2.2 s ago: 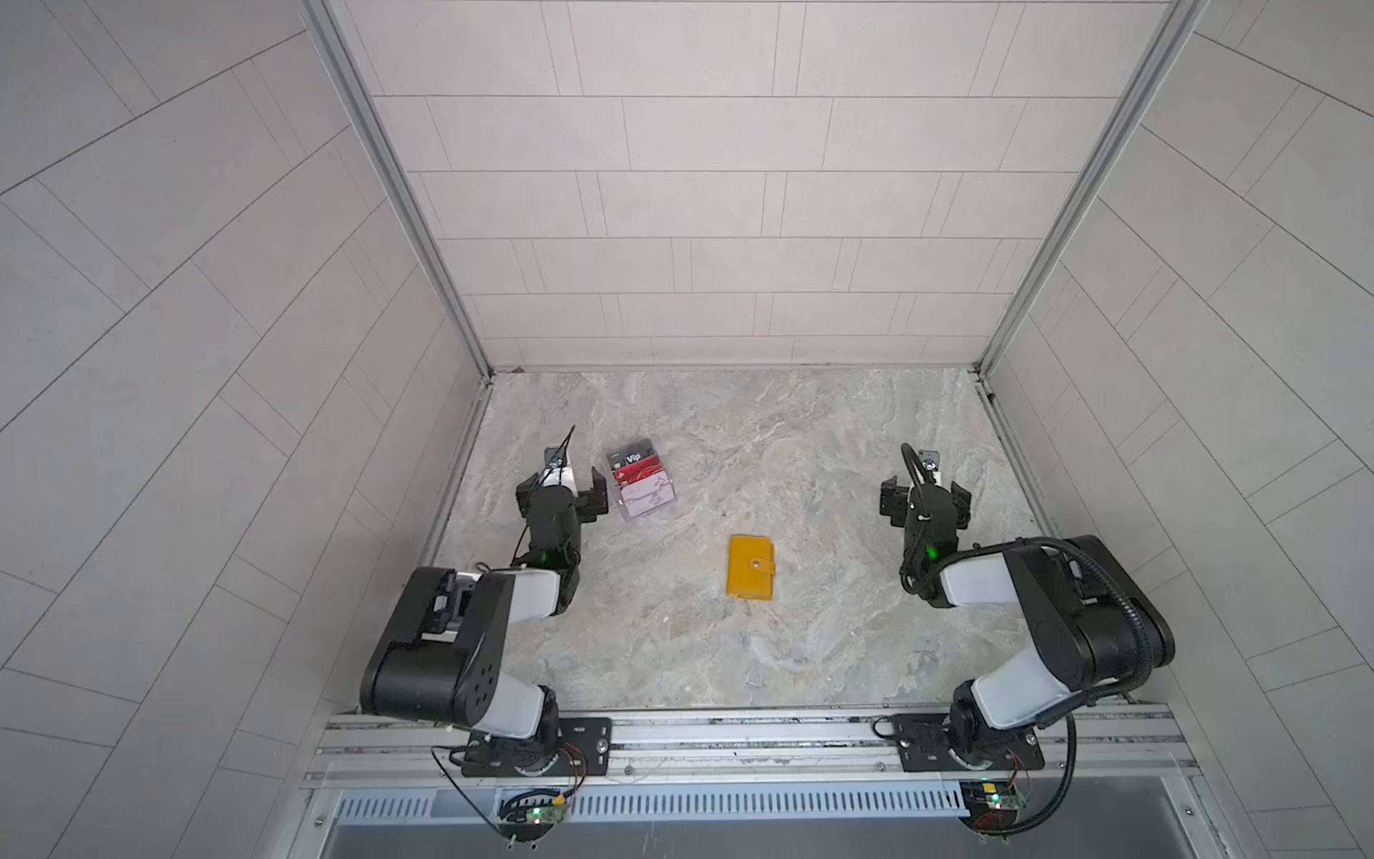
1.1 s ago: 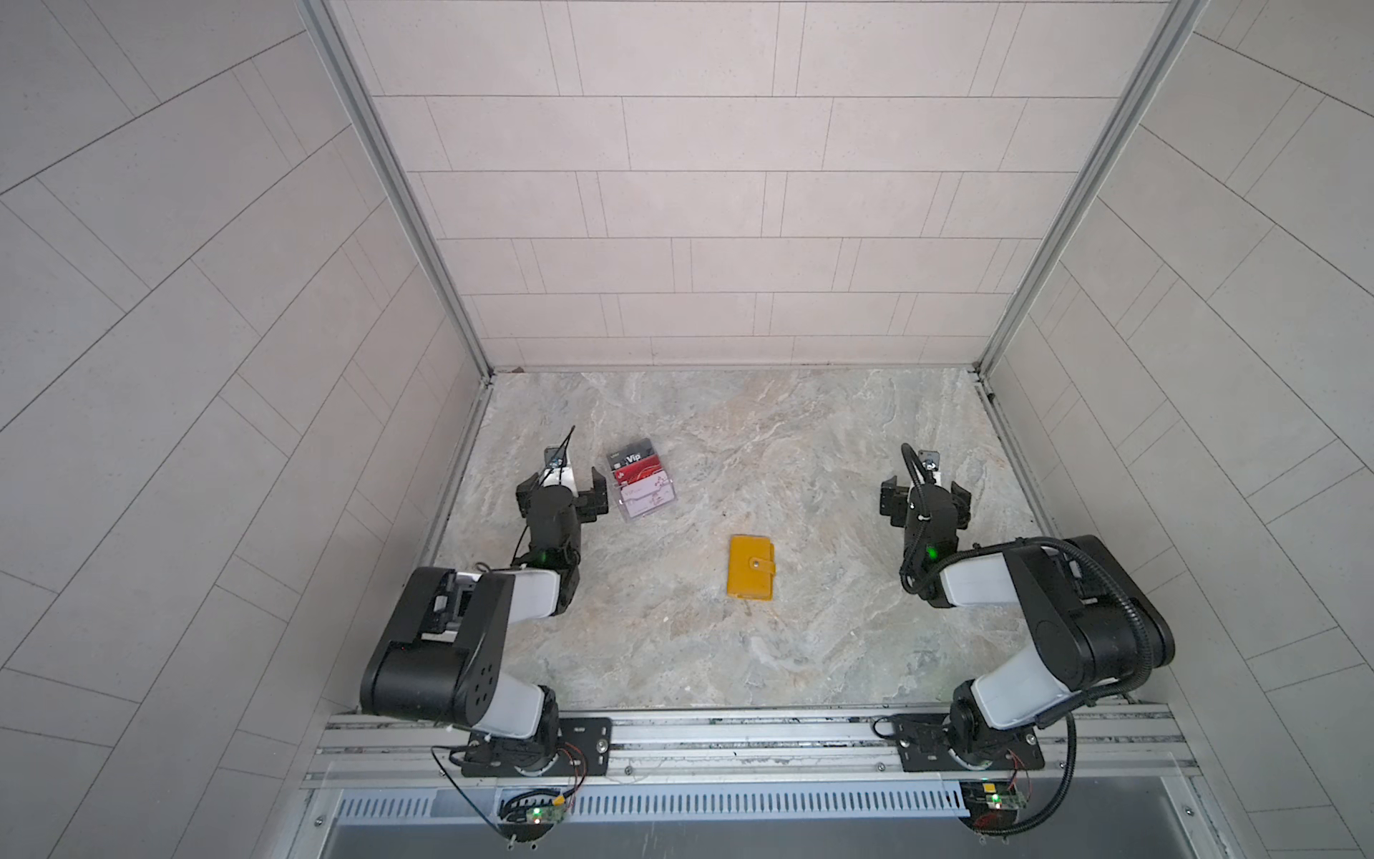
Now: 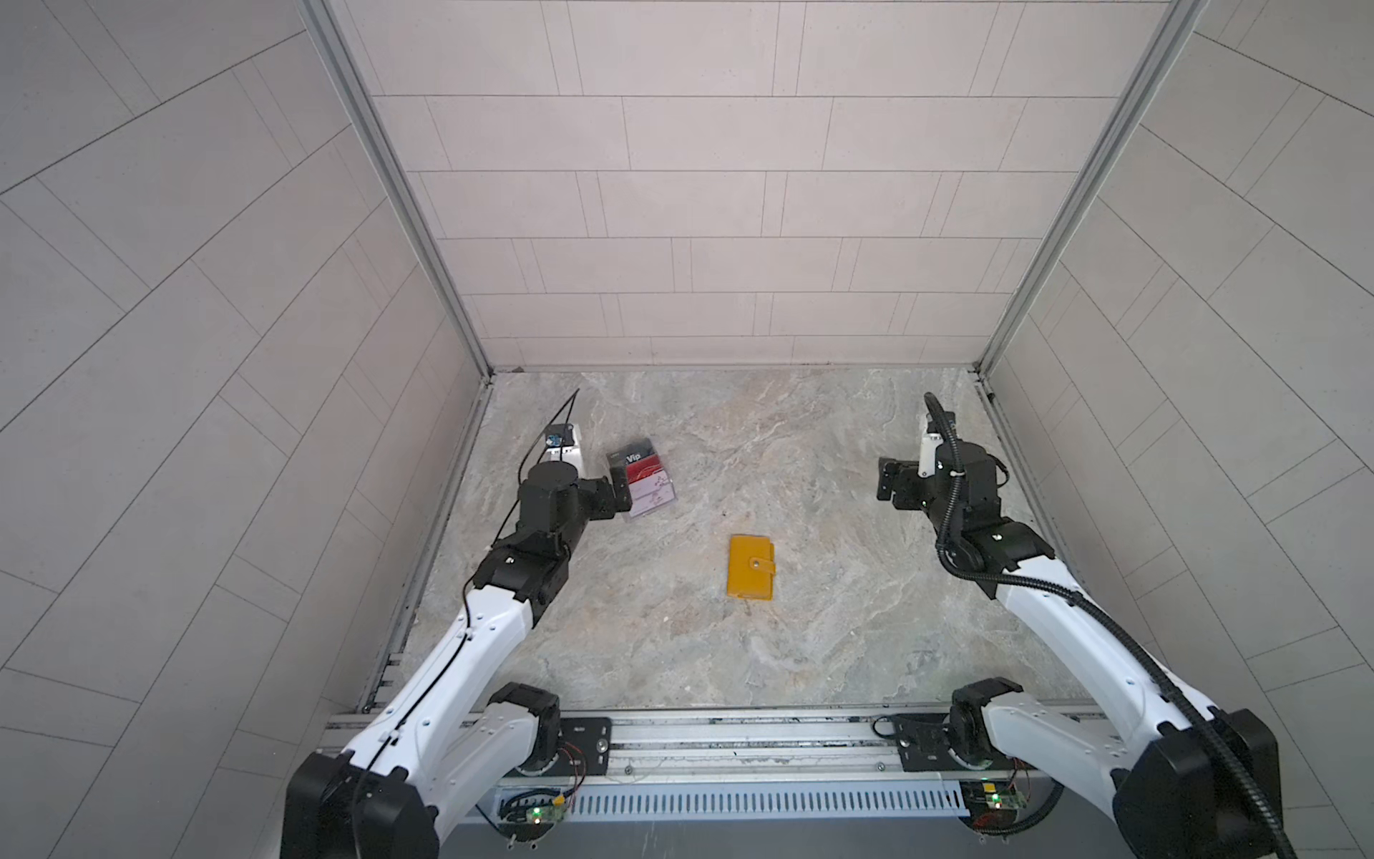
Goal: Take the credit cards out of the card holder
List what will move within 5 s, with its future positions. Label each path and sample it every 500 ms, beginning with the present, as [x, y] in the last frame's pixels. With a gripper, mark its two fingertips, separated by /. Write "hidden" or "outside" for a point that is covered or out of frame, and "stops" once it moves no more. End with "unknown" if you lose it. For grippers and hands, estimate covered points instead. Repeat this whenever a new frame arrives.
yellow card holder: [751, 567] [751, 567] [751, 567] [751, 567] [749, 566] [743, 563] [743, 557] [743, 552] [736, 543] [730, 542] [725, 543]
left gripper: [610, 483]/[623, 470] [663, 554]/[678, 526] [690, 560]/[700, 540] [716, 566]/[721, 554] [735, 568]/[737, 562] [741, 567]/[745, 560] [742, 561]/[746, 557] [741, 558]/[743, 554] [734, 551]/[736, 547] [728, 550]/[730, 545] [722, 550]/[725, 545]
right gripper: [885, 462]/[897, 479] [829, 526]/[844, 550] [806, 543]/[816, 560] [782, 559]/[789, 570] [766, 568]/[770, 575] [758, 567]/[762, 573] [755, 558]/[759, 564] [754, 541]/[756, 545] [737, 534]/[740, 538] stops

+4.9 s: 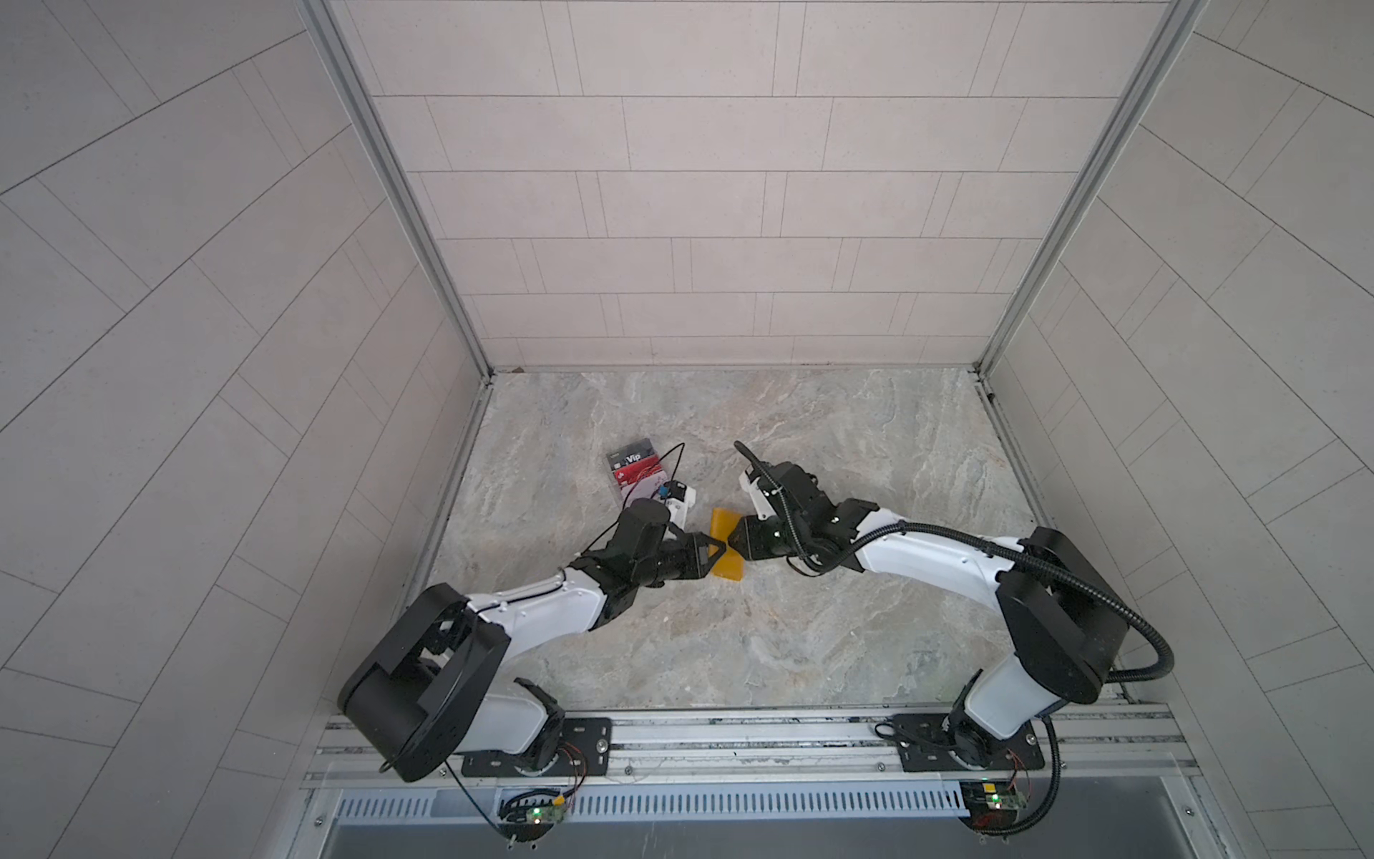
yellow card holder: [726, 543] [721, 542] [729, 533] [744, 518] [747, 500] [745, 498] [747, 493] [751, 493] [755, 499] [763, 514] [763, 524]
left gripper: [724, 550]/[726, 545] [719, 548]/[721, 544] [725, 540]/[727, 536] [737, 527]/[739, 522] [738, 510]/[740, 506] [736, 507]/[739, 503] [738, 501]/[740, 497] [742, 502]/[744, 498] [745, 515]/[747, 510] [743, 530]/[745, 527] [741, 538]/[743, 536]
right gripper: [728, 537]/[730, 541] [738, 536]/[741, 541] [760, 533]/[764, 539] [778, 529]/[783, 536] [773, 519]/[779, 527] [775, 505]/[779, 511] [773, 494]/[776, 504] [775, 490]/[777, 499] [778, 495]/[781, 502] [779, 510]/[781, 515] [779, 518]/[781, 523]

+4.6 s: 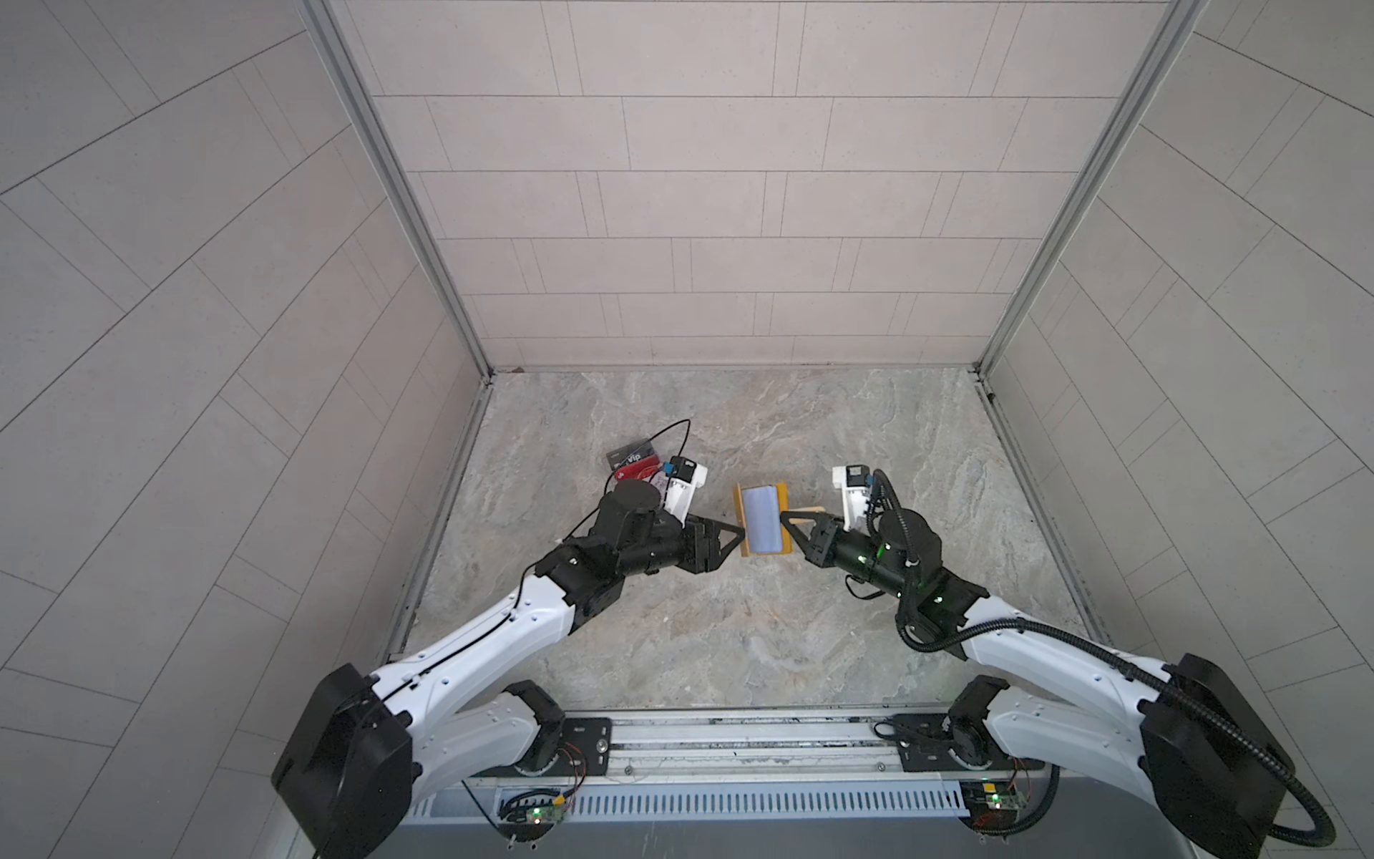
yellow card holder: [764, 518] [763, 526] [762, 535] [759, 551] [758, 571] stops
left gripper: [743, 533]/[745, 530] [741, 539]/[743, 537] [739, 545]/[741, 543] [731, 560]/[733, 557] [721, 578]/[724, 573] stops
right gripper: [779, 513]/[781, 518] [779, 520]/[781, 524] [779, 526]/[781, 530] [785, 543]/[788, 547] [792, 563]/[794, 567] [787, 564]/[790, 569] [782, 566]/[786, 571] [777, 567]/[781, 573] [768, 563]/[771, 568] stops

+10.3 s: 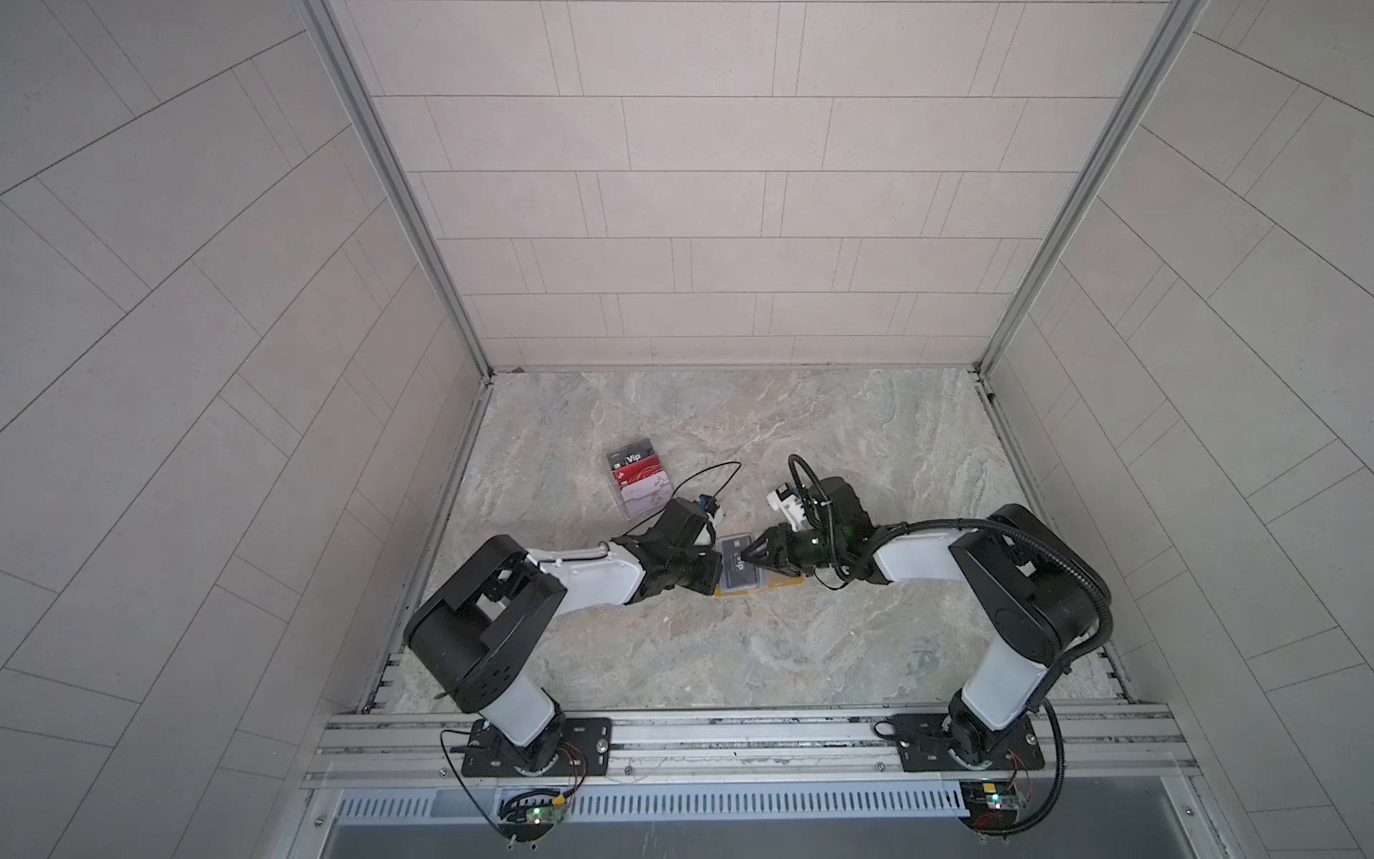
black VIP card: [739, 563] [741, 564] [740, 563] [738, 562] [735, 559] [734, 557] [736, 555] [738, 552] [744, 548] [759, 541] [777, 534]
right gripper: [739, 554]/[743, 558] [742, 562]/[747, 567] [739, 560]/[743, 565] [735, 560]/[739, 564] [731, 557]/[736, 561] [731, 556]/[736, 560] [737, 555]/[741, 560] [745, 554]/[748, 559] [754, 552]/[756, 557] [770, 546]/[772, 550] [787, 538]/[789, 542]

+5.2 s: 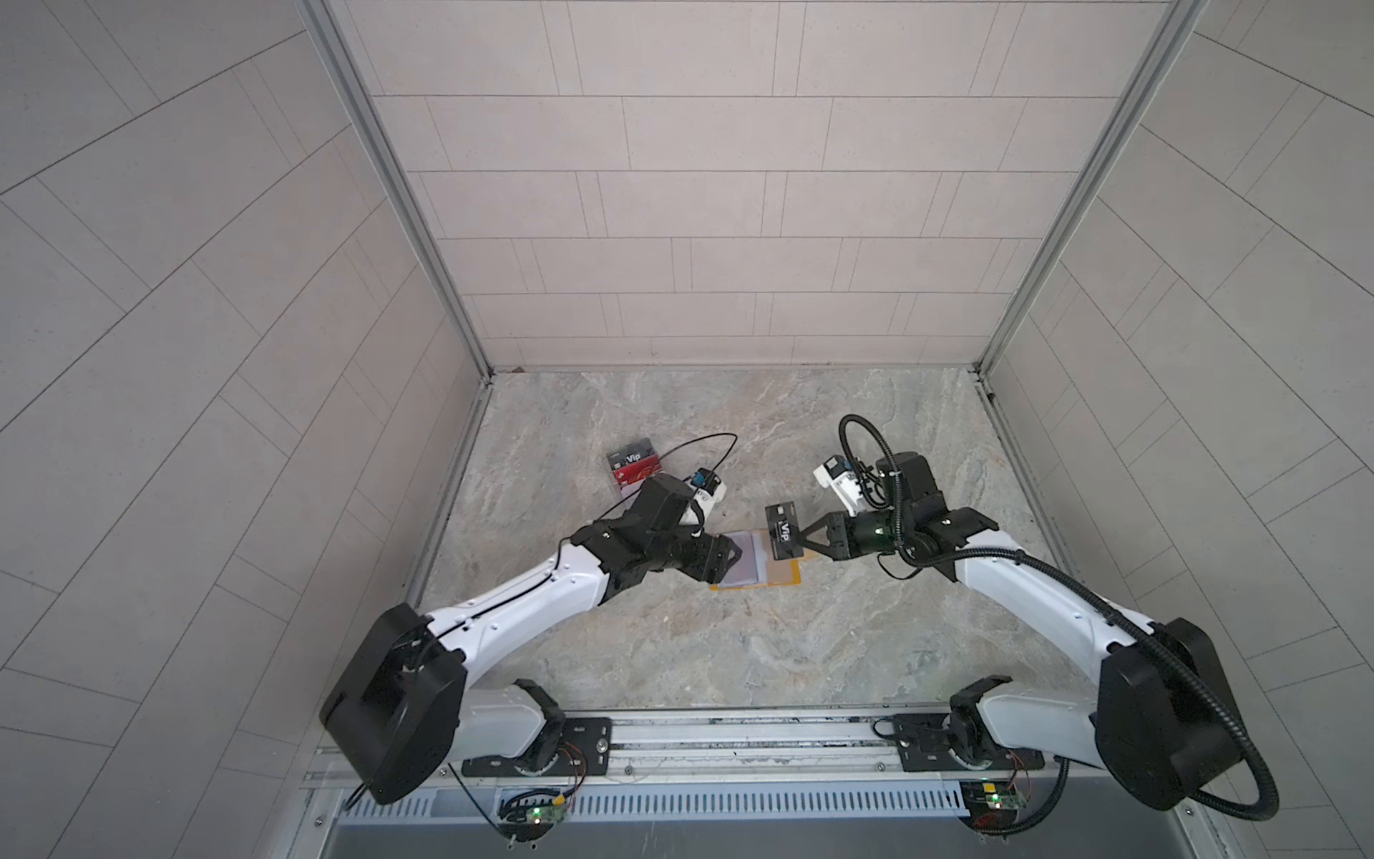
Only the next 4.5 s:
black VIP card: [784, 530] [768, 531] [744, 550] [740, 547] [736, 522] [736, 489] [739, 472] [736, 476] [735, 513] [734, 559]
left gripper: [726, 573]/[743, 552] [726, 551]/[746, 535] [729, 549]/[749, 536] [736, 537]/[747, 528] [730, 507]/[736, 502] [725, 472]/[728, 468] [726, 456]/[728, 451] [730, 458]/[720, 450] [726, 499]/[722, 484] [717, 560]/[732, 546]
right gripper: [794, 535]/[797, 539] [781, 537]/[783, 541] [758, 554]/[760, 558] [754, 550]/[756, 556] [772, 536]/[763, 550] [769, 510]/[758, 527] [752, 485]/[748, 495] [744, 483]/[743, 489] [745, 516]/[746, 521] [747, 559]/[749, 563]

